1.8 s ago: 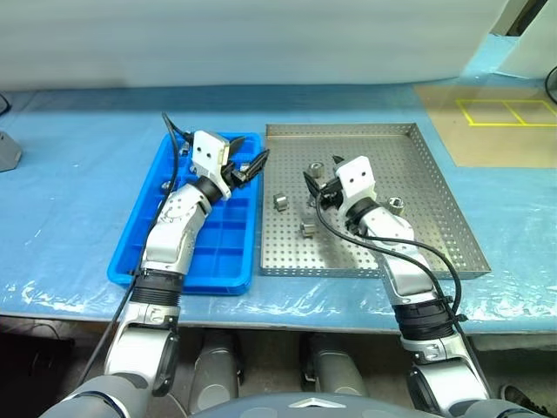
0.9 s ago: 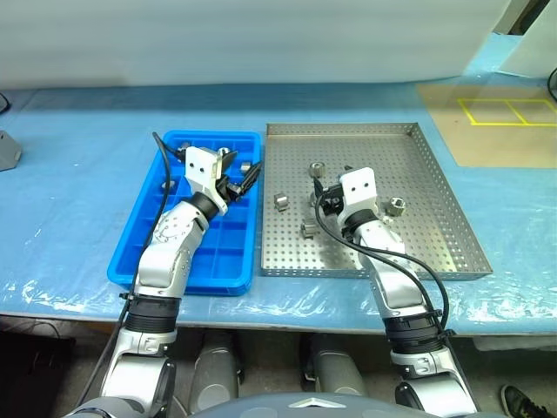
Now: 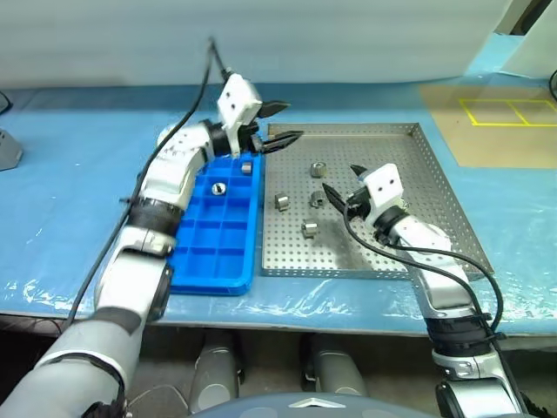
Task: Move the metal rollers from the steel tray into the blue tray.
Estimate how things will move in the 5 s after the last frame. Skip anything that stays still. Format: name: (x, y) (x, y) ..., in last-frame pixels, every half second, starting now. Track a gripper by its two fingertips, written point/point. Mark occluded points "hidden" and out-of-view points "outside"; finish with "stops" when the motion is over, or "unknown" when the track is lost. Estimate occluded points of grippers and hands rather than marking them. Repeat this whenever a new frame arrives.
metal roller: (282, 202) (275, 204) (269, 206) (262, 207) (264, 199) (265, 191) (242, 172) (196, 174) (172, 210) (167, 225) (172, 224)
metal roller: (310, 229) (304, 228) (298, 227) (292, 226) (292, 226) (292, 226) (304, 228) (321, 232) (327, 234) stops
metal roller: (318, 199) (311, 198) (305, 198) (299, 197) (299, 197) (299, 197) hidden hidden hidden hidden hidden
metal roller: (319, 170) (311, 169) (303, 169) (296, 168) (296, 168) (296, 167) hidden hidden (346, 176) (341, 175) (340, 174)
metal roller: hidden hidden hidden (345, 200) (345, 200) (345, 200) hidden hidden (392, 220) (387, 218) hidden
metal roller: hidden hidden hidden hidden hidden hidden hidden (414, 214) (424, 220) stops
left gripper: (290, 104)/(304, 132) (281, 140)/(288, 164) (273, 175)/(273, 195) (265, 204)/(259, 220) (267, 195)/(262, 211) (269, 186)/(265, 201) (249, 164)/(248, 179) (206, 166)/(205, 181) (179, 201)/(184, 213) (170, 207)/(181, 223) (198, 184)/(210, 206)
right gripper: (323, 183)/(351, 165) (327, 188)/(356, 173) (331, 193)/(362, 180) (335, 197)/(367, 185) (332, 194)/(364, 183) (329, 191)/(361, 181) (291, 184)/(315, 164) (243, 195)/(253, 164) (233, 202)/(245, 171) (234, 204)/(246, 173) (252, 201)/(267, 172)

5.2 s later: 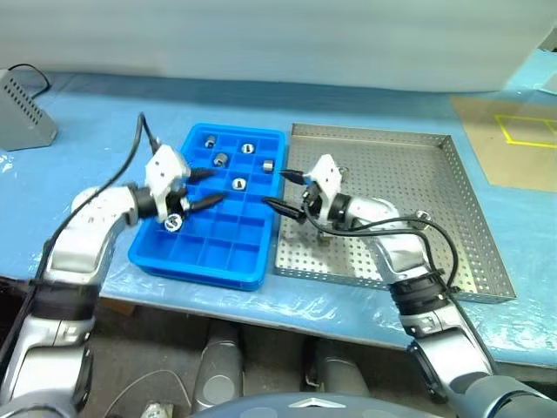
metal roller: (173, 223) (158, 232) (144, 241) (140, 244) (136, 246) hidden (170, 226) (171, 226) (169, 225) (148, 236) (140, 240)
metal roller: (325, 236) (312, 231) (299, 230) (295, 229) (289, 220) (249, 194) (195, 192) (198, 194) (201, 199) (179, 208) (171, 211)
metal roller: (340, 174) hidden (302, 169) (302, 169) (298, 168) (310, 169) (336, 173) (337, 173) hidden (312, 169) (304, 168)
left gripper: (216, 172)/(226, 195) (255, 179)/(261, 202) (292, 209)/(292, 234) (307, 220)/(305, 245) (297, 215)/(301, 233) (257, 184)/(264, 204) (195, 180)/(211, 196) (198, 183)/(213, 199) (243, 152)/(259, 174) (301, 171)/(317, 193) (311, 191)/(317, 208)
right gripper: (262, 199)/(279, 172) (296, 193)/(318, 172) (321, 195)/(349, 177) (329, 195)/(359, 179) (322, 193)/(351, 176) (286, 190)/(306, 165) (252, 196)/(265, 167) (247, 201)/(260, 171) (274, 190)/(292, 165) (313, 190)/(339, 170) (328, 196)/(356, 179)

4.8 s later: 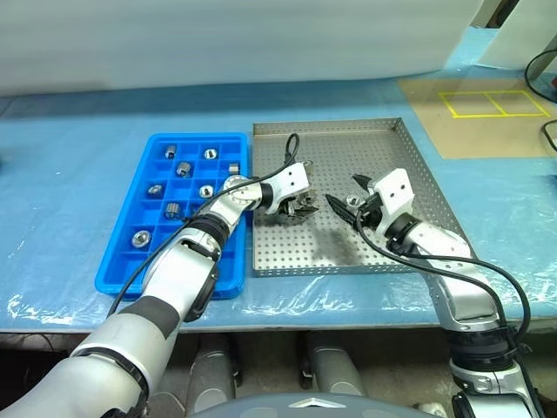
metal roller: (141, 239) (138, 242) (136, 243) (135, 244) (184, 217) (180, 219) hidden hidden hidden hidden hidden
metal roller: (172, 211) (170, 212) (168, 213) hidden (204, 199) (211, 197) hidden hidden hidden hidden hidden
metal roller: (306, 198) (305, 199) (296, 187) (254, 179) (197, 214) (188, 243) (187, 253) (184, 252) (185, 249) stops
metal roller: (305, 168) (302, 168) (300, 167) (299, 167) (351, 176) (348, 175) hidden (332, 172) (332, 173) (321, 174) (290, 177)
metal roller: (353, 202) (350, 201) (347, 201) (346, 201) hidden hidden (375, 216) hidden hidden hidden hidden
metal roller: hidden hidden hidden hidden (429, 226) (426, 224) hidden hidden (414, 214) stops
left gripper: (312, 191)/(319, 209) (310, 192)/(315, 206) (301, 180)/(307, 193) (258, 172)/(267, 187) (198, 209)/(209, 223) (181, 223)/(197, 244) (214, 190)/(231, 214) (247, 169)/(264, 193) (250, 175)/(266, 199) (238, 180)/(253, 204) (215, 181)/(229, 205)
right gripper: (326, 194)/(352, 176) (333, 199)/(360, 182) (327, 198)/(354, 181) (292, 196)/(312, 174) (251, 213)/(258, 183) (243, 222)/(250, 192) (269, 179)/(286, 159) (303, 150)/(322, 138) (313, 164)/(332, 153) (305, 177)/(322, 164) (276, 183)/(291, 168)

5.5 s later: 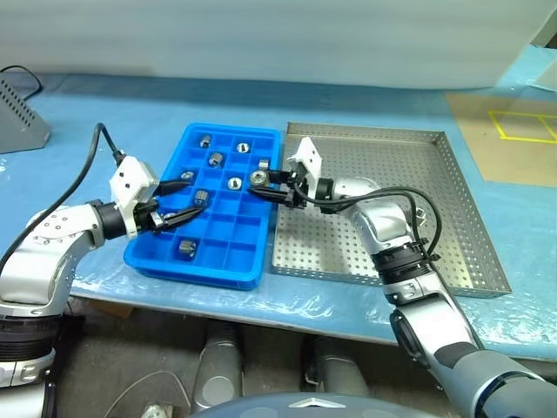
metal roller: (187, 247) (189, 247) (188, 248) (176, 254) (172, 257) (171, 258) (171, 259) (179, 254) (194, 247) (196, 246) (180, 255)
metal roller: (259, 179) (254, 197) (253, 206) (239, 207) (234, 208) (232, 208) (233, 209) (243, 208) (257, 206) (259, 206) (242, 208)
metal roller: hidden hidden (379, 217) (369, 210) (363, 207) (360, 206) (324, 187) (271, 216) (250, 239) (249, 255) (236, 264)
metal roller: (417, 217) (418, 218) hidden hidden hidden hidden hidden hidden (436, 226) (433, 225) hidden
left gripper: (191, 182)/(205, 207) (193, 185)/(208, 209) (215, 184)/(230, 209) (245, 183)/(257, 209) (251, 185)/(262, 210) (252, 186)/(262, 211) (241, 191)/(254, 215) (211, 222)/(225, 248) (197, 237)/(211, 264) (212, 225)/(225, 251) (243, 209)/(252, 235)
right gripper: (248, 189)/(259, 172) (242, 204)/(253, 182) (271, 189)/(287, 169) (331, 194)/(354, 180) (347, 204)/(367, 193) (349, 210)/(366, 201) (311, 192)/(327, 180) (262, 228)/(272, 207) (243, 253)/(251, 230) (259, 235)/(268, 210) (325, 199)/(346, 183)

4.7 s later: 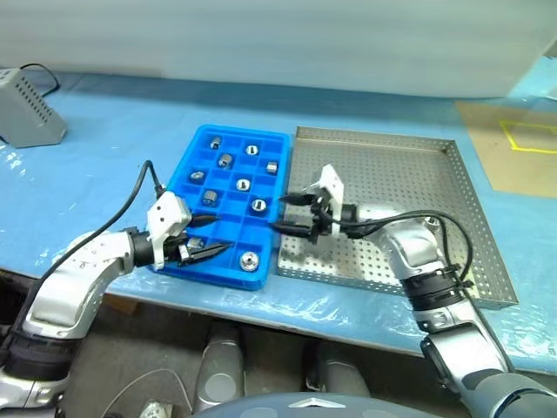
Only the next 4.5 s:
metal roller: hidden hidden hidden hidden (144, 239) (160, 226) (176, 220) (178, 219) hidden hidden
metal roller: (210, 198) hidden hidden hidden hidden (191, 203) (208, 197) (211, 197) hidden hidden
metal roller: (195, 246) (170, 261) (168, 263) (166, 263) (164, 264) (179, 255) (193, 247) (191, 248) (182, 252) (173, 256)
metal roller: (259, 206) (231, 209) hidden hidden (226, 212) (243, 208) (257, 206) hidden hidden (236, 208)
metal roller: (249, 261) (227, 266) (224, 266) (223, 266) (223, 266) (236, 263) (247, 261) (246, 263) (237, 264) (229, 265)
metal roller: (431, 224) hidden (394, 204) (369, 195) (341, 184) (271, 184) (235, 209) (220, 229) (214, 230) (208, 230)
left gripper: (221, 218)/(233, 244) (258, 204)/(265, 229) (282, 205)/(288, 233) (264, 199)/(272, 225) (241, 192)/(252, 216) (188, 192)/(204, 213) (173, 211)/(191, 234) (189, 205)/(207, 228) (219, 187)/(236, 207) (249, 169)/(265, 185)
right gripper: (268, 225)/(278, 199) (363, 182)/(392, 173) (377, 206)/(400, 199) (354, 197)/(374, 189) (323, 185)/(343, 176) (252, 192)/(265, 176) (220, 213)/(232, 191) (228, 218)/(241, 193) (268, 201)/(286, 183) (308, 185)/(332, 172)

